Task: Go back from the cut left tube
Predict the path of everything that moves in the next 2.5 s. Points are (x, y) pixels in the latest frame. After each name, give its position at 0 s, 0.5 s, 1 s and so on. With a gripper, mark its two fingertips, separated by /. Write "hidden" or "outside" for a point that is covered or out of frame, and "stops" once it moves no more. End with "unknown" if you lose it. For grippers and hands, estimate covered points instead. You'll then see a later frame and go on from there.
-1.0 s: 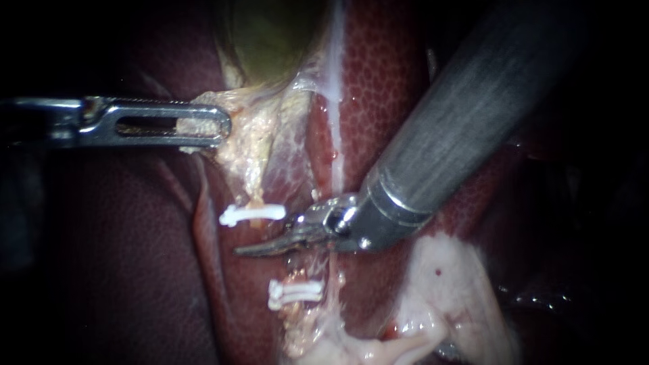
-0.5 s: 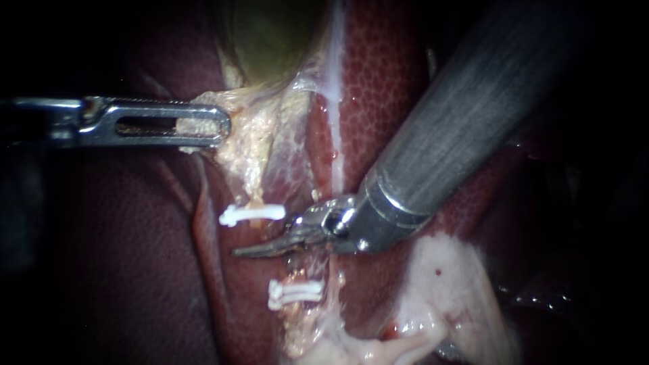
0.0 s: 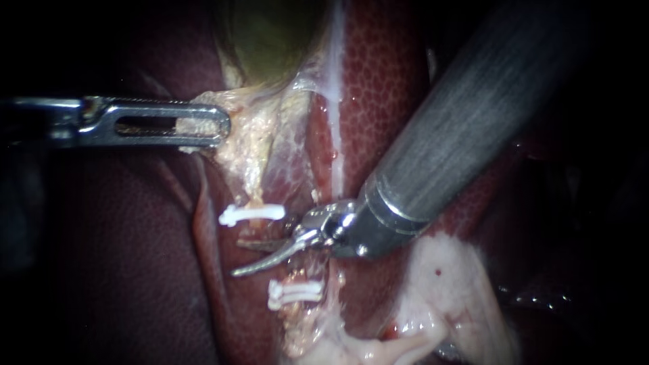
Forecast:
cut tube with one white clip: (246, 162) (246, 162) (250, 163) (253, 164) (266, 165) (281, 166)
left gripper: (230, 125)/(225, 130) (229, 124)/(224, 129) (233, 125)/(228, 130) (236, 126)/(231, 131) (253, 132)/(248, 136) (276, 139)/(271, 143)
right gripper: (237, 242)/(232, 274) (266, 255)/(270, 292) (308, 227)/(315, 271) (351, 198)/(361, 249) (377, 180)/(389, 236) (378, 180)/(390, 236)

